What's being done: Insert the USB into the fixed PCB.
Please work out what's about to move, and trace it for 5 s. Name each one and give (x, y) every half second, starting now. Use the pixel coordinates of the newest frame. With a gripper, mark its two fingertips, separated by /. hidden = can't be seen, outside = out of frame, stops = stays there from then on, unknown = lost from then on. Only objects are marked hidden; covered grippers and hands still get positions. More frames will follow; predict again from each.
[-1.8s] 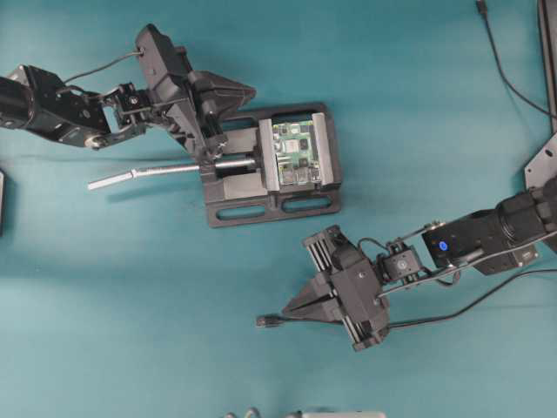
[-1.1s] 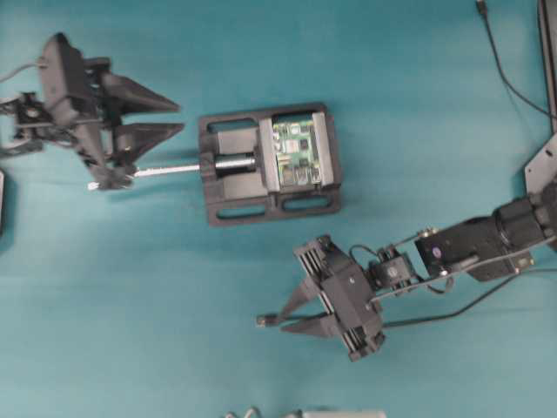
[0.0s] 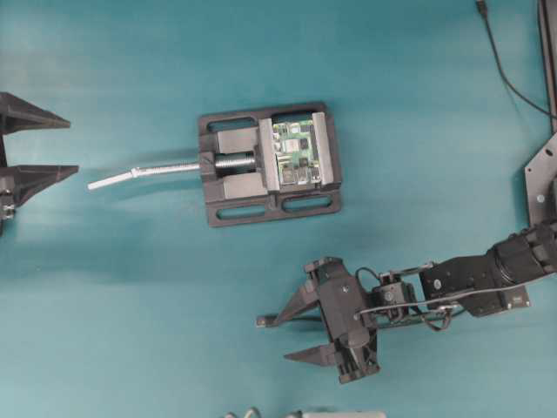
black USB cable plug: (269, 321) (269, 321) (269, 321) (269, 317) (269, 315) (277, 318) (295, 317) (310, 282) (316, 243) (318, 221) (314, 224)
robot's right gripper: (293, 349)/(284, 307) (290, 331)/(286, 290) (289, 330)/(287, 290) (293, 332)/(291, 305) (297, 333)/(295, 317) (302, 335)/(300, 320) (309, 323)/(309, 307) (319, 288)/(325, 273) (343, 240)/(356, 230) (328, 221)/(344, 215) (316, 236)/(332, 232)

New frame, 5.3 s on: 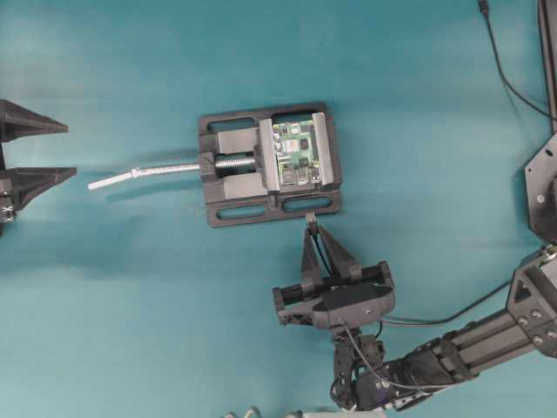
black USB cable plug: (312, 226) (317, 221) (318, 209) (318, 199) (319, 195) stops
robot's right gripper: (318, 231)/(333, 228) (323, 228)/(339, 225) (324, 214)/(340, 211) (324, 204)/(340, 201) (326, 199)/(342, 197) (327, 199)/(343, 197) (329, 202)/(345, 200) (324, 203)/(340, 200) (324, 202)/(340, 199) (324, 200)/(340, 198) (327, 199)/(343, 196)

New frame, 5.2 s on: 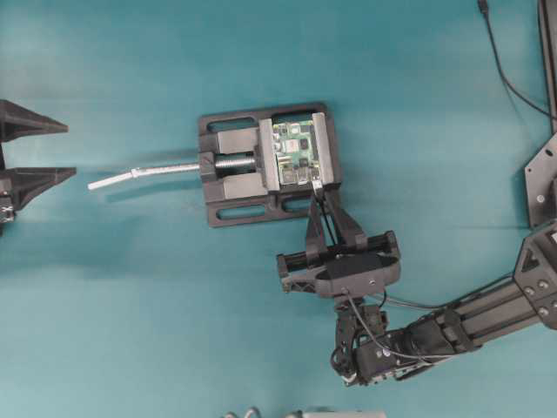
robot's right gripper: (327, 197)/(343, 195) (324, 194)/(340, 191) (317, 194)/(333, 191) (316, 190)/(333, 188) (316, 186)/(332, 183) (313, 181)/(329, 178) (313, 178)/(329, 176) (314, 184)/(330, 182) (314, 187)/(331, 184) (312, 190)/(334, 187) (310, 208)/(341, 201)

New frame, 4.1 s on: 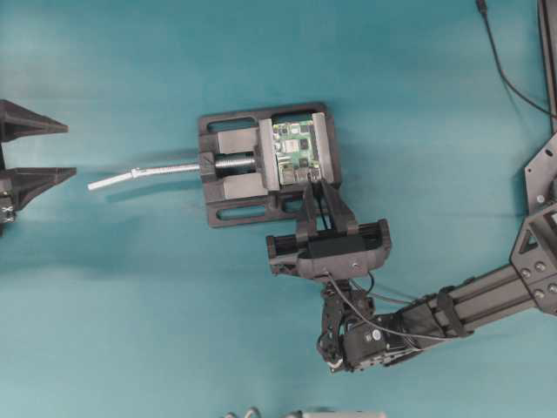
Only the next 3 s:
robot's right gripper: (315, 187)/(331, 185) (310, 200)/(337, 195) (313, 210)/(344, 202) (340, 216)/(376, 201) (375, 206)/(404, 176) (432, 166)/(451, 125) (466, 146)/(486, 95)

